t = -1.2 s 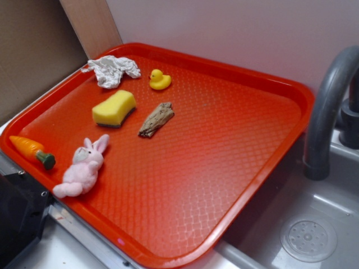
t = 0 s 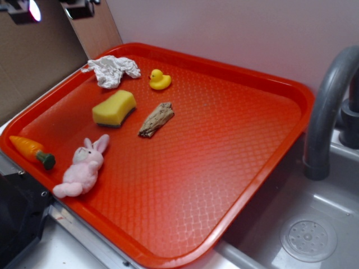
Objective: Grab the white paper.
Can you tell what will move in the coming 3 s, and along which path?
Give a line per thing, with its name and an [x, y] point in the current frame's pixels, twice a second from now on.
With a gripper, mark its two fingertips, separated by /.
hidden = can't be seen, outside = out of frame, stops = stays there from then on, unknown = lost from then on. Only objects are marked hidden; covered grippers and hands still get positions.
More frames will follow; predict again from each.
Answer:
crumpled white paper: [111, 71] [111, 71] [109, 69] [104, 63] [99, 58] [93, 25] [89, 6]
robot's right gripper: [40, 19]/[83, 15] [69, 43]/[106, 38] [117, 75]/[149, 70] [109, 66]/[128, 64] [100, 45]/[110, 46] [103, 9]/[112, 12] outside

